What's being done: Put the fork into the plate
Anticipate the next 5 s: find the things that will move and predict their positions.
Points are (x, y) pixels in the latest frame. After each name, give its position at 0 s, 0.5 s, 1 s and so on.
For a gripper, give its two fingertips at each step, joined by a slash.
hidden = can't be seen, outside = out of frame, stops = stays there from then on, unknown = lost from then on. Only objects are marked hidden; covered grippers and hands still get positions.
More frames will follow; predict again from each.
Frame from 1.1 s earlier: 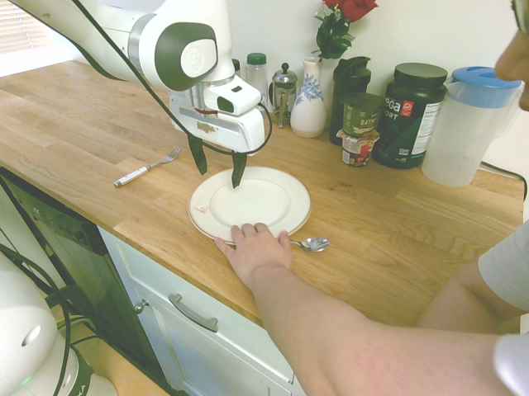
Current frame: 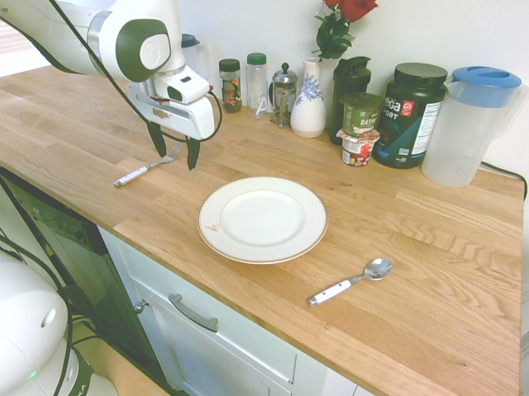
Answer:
fork with white handle: (148, 167) (148, 167) (148, 167) (148, 167) (148, 167) (147, 167) (151, 166) (170, 165) (195, 166) (247, 184) (258, 204)
gripper: (190, 164)/(164, 152) (154, 157)/(127, 146) (140, 172)/(114, 161) (145, 178)/(118, 169) (141, 179)/(119, 173) (134, 179)/(125, 176) (134, 176)/(133, 176) (158, 162)/(157, 161) (178, 179)/(177, 178) (227, 197)/(226, 196) (239, 217)/(237, 216)

